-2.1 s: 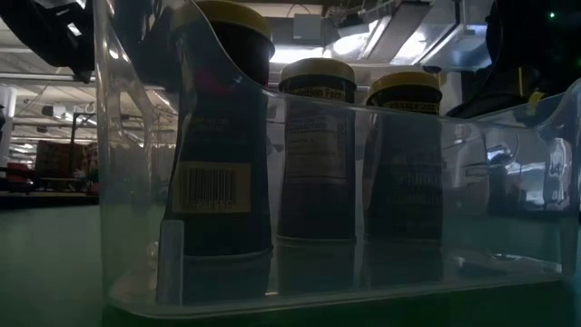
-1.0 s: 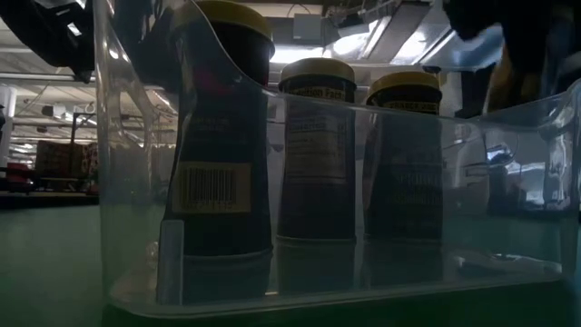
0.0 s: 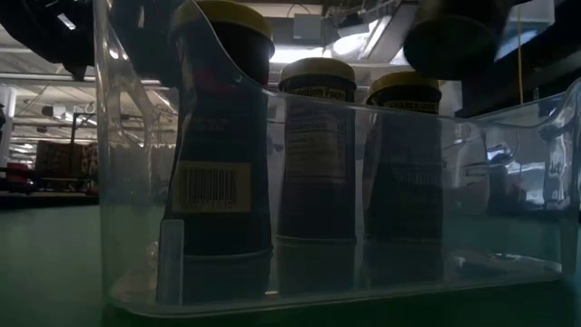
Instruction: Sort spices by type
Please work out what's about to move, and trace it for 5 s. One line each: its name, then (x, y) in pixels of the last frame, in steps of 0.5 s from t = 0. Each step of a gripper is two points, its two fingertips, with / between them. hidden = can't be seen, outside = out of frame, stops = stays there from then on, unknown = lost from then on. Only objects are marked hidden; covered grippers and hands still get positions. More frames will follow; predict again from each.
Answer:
clear plastic bin: (332, 173) (332, 173) (332, 173) (345, 173) (349, 173) (352, 173) stops
spice jar with barcode and red chili: (221, 131) (221, 131) (219, 130) (228, 129) (231, 128) (235, 128) stops
yellow-lidded spice jar with yellow nutrition label: (461, 9) (479, 45) (477, 98) (464, 140) (467, 141) (470, 142) stops
robot's right gripper: outside/(490, 2) outside/(494, 55) (466, 80)/(483, 118) (449, 74)/(483, 134) outside/(512, 14) outside outside outside outside outside outside

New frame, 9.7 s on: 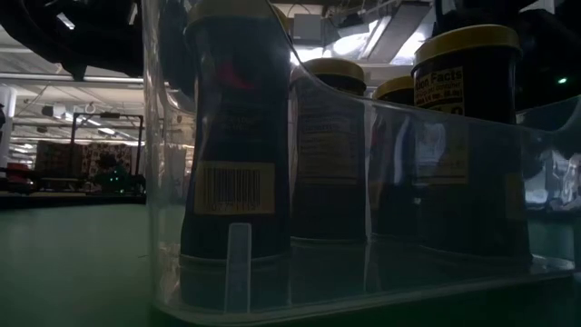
robot's right gripper: outside outside outside outside outside outside (560, 108)/(579, 117) (353, 55)/(370, 72) (321, 122)/(336, 132) (329, 144)/(342, 148) (328, 170)/(342, 171)

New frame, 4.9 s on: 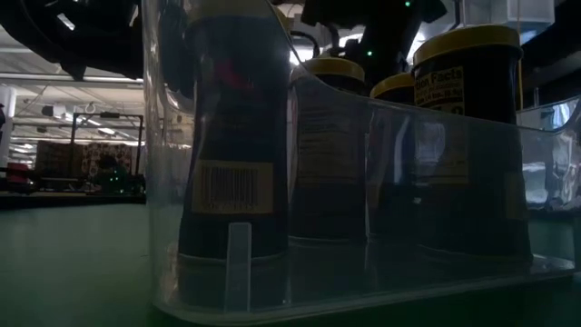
robot's right gripper: (328, 163)/(342, 165) (327, 183)/(342, 183) (307, 167)/(337, 175) (379, 101)/(404, 107) (570, 64)/outside outside outside outside stops

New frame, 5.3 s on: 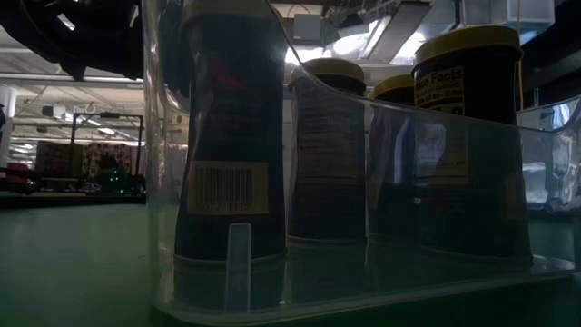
clear plastic bin: (356, 173) (356, 173) (356, 173) (356, 173) (356, 173) (356, 173) (358, 173) (364, 173) (370, 173) stops
spice jar with barcode and red chili: (233, 126) (233, 126) (233, 126) (233, 126) (233, 126) (231, 126) (233, 126) (239, 127) (245, 127) stops
yellow-lidded spice jar with white nutrition label: (328, 151) (328, 151) (328, 151) (328, 151) (328, 151) (328, 151) (331, 151) (338, 152) (346, 153) stops
yellow-lidded spice jar with yellow nutrition label: (470, 144) (470, 144) (470, 144) (470, 144) (471, 144) (472, 145) (479, 146) (498, 146) (517, 147) stops
yellow-lidded Trader Joe's seasoning jar: hidden hidden hidden hidden hidden hidden (410, 45) (403, 78) (396, 111) (402, 115) (407, 119)
robot's right gripper: outside outside outside outside outside outside outside/(410, 13) (374, 20)/(402, 63) (376, 70)/(406, 104) (363, 71)/(400, 106) (362, 72)/(399, 105)

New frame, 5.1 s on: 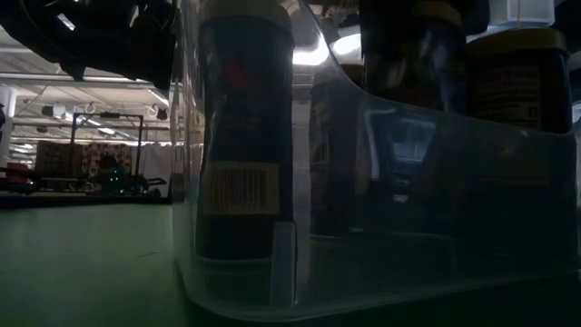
yellow-lidded Trader Joe's seasoning jar: (409, 120) (407, 124) (407, 132) (410, 133) (410, 133) (410, 133) (399, 129) (389, 134) stops
robot's right gripper: (371, 57)/(405, 97) (356, 16)/(391, 66) (354, 60)/(393, 104) outside/(428, 58) outside/(383, 13) outside outside (236, 62)/(241, 67) (225, 67)/(229, 71) outside outside

